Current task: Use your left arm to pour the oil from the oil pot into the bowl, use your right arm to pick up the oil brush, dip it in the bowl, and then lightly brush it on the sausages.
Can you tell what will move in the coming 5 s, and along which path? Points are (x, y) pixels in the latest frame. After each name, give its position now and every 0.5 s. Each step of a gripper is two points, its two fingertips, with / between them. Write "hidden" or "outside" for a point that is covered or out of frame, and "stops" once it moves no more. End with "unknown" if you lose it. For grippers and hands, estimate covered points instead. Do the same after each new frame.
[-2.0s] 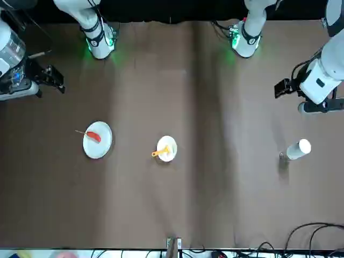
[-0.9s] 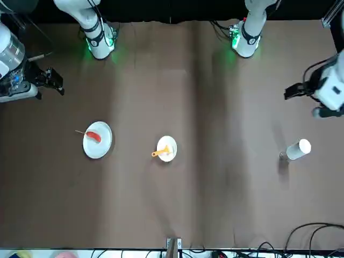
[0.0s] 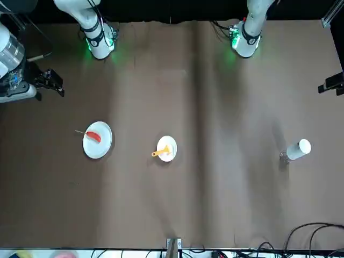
left gripper: (63, 92)/(63, 97) (63, 93)/(62, 98) (64, 95)/(63, 99) (67, 100)/(66, 105) (70, 102)/(69, 107) (73, 102)/(73, 107) (74, 100)/(73, 105) (71, 101)/(70, 106) (70, 102)/(69, 106) (70, 101)/(70, 106) (75, 100)/(75, 105)
right gripper: (318, 89)/(337, 94) (323, 98)/(338, 113) (322, 111)/(331, 133) (316, 116)/(324, 140) (311, 125)/(319, 149) (310, 137)/(321, 160) (307, 135)/(318, 158) (300, 135)/(310, 157) (297, 134)/(306, 157) (295, 134)/(304, 156) (292, 134)/(301, 156)

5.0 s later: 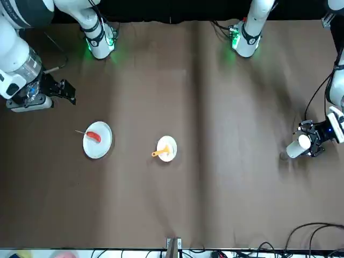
white oil pot: (297, 147) (297, 148) (297, 149) (298, 149) (298, 150) (298, 151) (296, 153) (288, 157) (271, 161) (248, 162) (222, 163)
left gripper: (75, 100)/(75, 105) (77, 99)/(77, 104) (79, 98)/(79, 103) (82, 96)/(81, 101) (85, 95)/(85, 100) (84, 96)/(83, 101) (84, 96)/(83, 101) (85, 96)/(84, 100) stops
right gripper: (292, 134)/(301, 156) (290, 135)/(299, 156) (290, 136)/(300, 157) (291, 139)/(301, 159) (290, 143)/(300, 163) (287, 147)/(296, 165) (285, 151)/(291, 163) (279, 153)/(284, 165) (264, 156)/(268, 169) (243, 156)/(245, 170) (220, 156)/(220, 171)

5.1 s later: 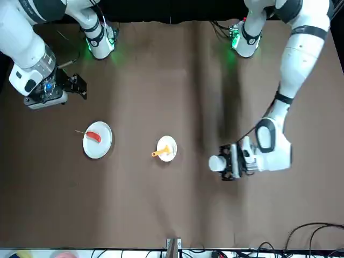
white oil pot: (218, 163) (196, 156) (176, 149) (175, 149) (173, 149) (176, 152) (176, 152) (177, 154) (179, 157) (186, 162) (206, 161)
left gripper: (87, 95)/(86, 99) (87, 95)/(87, 100) (88, 95)/(87, 100) (89, 95)/(89, 100) (88, 95)/(88, 100) (85, 97)/(84, 102) (85, 97)/(84, 102) (87, 96)/(86, 101) (89, 95)/(89, 100) (89, 96)/(88, 101) (104, 104)/(103, 109)
right gripper: (216, 156)/(217, 171) (195, 148)/(195, 163) (176, 142)/(176, 157) (175, 141)/(174, 156) (173, 141)/(173, 156) (176, 144)/(176, 160) (176, 145)/(176, 160) (176, 146)/(177, 161) (177, 149)/(180, 164) (184, 154)/(188, 170) (204, 153)/(206, 169)

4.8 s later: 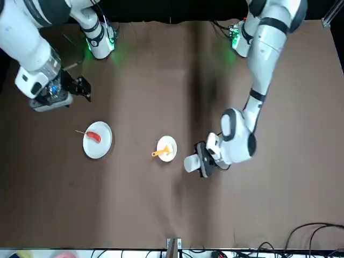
white oil pot: (193, 163) (225, 160) (259, 163) (273, 158) (287, 153) (300, 148) stops
orange oil brush: (163, 151) (163, 151) (163, 151) (163, 151) (163, 151) (163, 151) (163, 152) (163, 152) (164, 151) (151, 144) (122, 138)
left gripper: (90, 97)/(90, 102) (123, 115)/(122, 121) (141, 130)/(142, 137) (145, 136)/(147, 143) (150, 142)/(152, 150) (154, 148)/(157, 155) (157, 151)/(158, 155) (158, 151)/(158, 155) (159, 150)/(159, 154) (145, 144)/(146, 148) (115, 140)/(116, 144)
right gripper: (191, 155)/(195, 170) (223, 151)/(224, 168) (255, 154)/(256, 172) (267, 152)/(270, 169) (278, 150)/(283, 165) (289, 148)/(295, 162) (288, 149)/(295, 162) (287, 149)/(294, 161) (286, 148)/(293, 160) (286, 145)/(295, 161) (287, 141)/(297, 162)

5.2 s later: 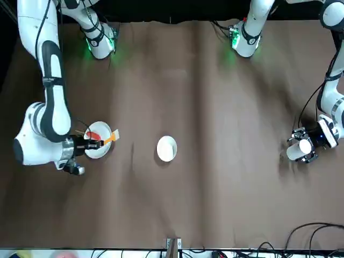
orange oil brush: (110, 139) (94, 140) (92, 143) (83, 140) (80, 137) (77, 133) hidden hidden (97, 134) (95, 133) (91, 132)
red sausage on a stick: (92, 136) (92, 136) (91, 135) (89, 131) (89, 130) (88, 129) hidden hidden (93, 124) stops
left gripper: (103, 141)/(104, 145) (87, 142)/(87, 146) (84, 145)/(85, 148) (76, 142)/(77, 145) (73, 139)/(74, 143) (71, 136)/(73, 139) (73, 134)/(76, 136) (81, 132)/(84, 134) (91, 136)/(94, 138) (91, 137)/(94, 139) (87, 136)/(90, 139)
right gripper: (287, 141)/(297, 162) (287, 140)/(297, 161) (288, 140)/(297, 161) (292, 140)/(302, 160) (309, 135)/(318, 156) (306, 132)/(313, 157) (290, 125)/(293, 147) (278, 114)/(276, 126) (271, 112)/(270, 122) (271, 113)/(271, 123) (272, 116)/(272, 125)

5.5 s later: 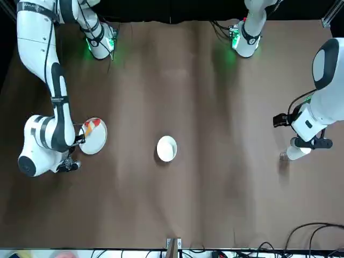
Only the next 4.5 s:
orange oil brush: (88, 131) (84, 132) (85, 133) hidden hidden (127, 134) (147, 141) (159, 148) (162, 151) (162, 152)
left gripper: (83, 135)/(85, 138) (79, 136)/(80, 139) (81, 136)/(83, 139) (84, 133)/(88, 135) (95, 132)/(98, 134) (117, 136)/(119, 140) (141, 143)/(142, 147) (153, 148)/(154, 152) (157, 150)/(156, 154) (158, 151)/(157, 155)
right gripper: (273, 118)/(274, 127) (277, 114)/(278, 122) (278, 112)/(280, 119) (281, 112)/(282, 120) (277, 114)/(278, 123) (285, 106)/(286, 116) (280, 90)/(281, 101) (276, 87)/(277, 98) stops

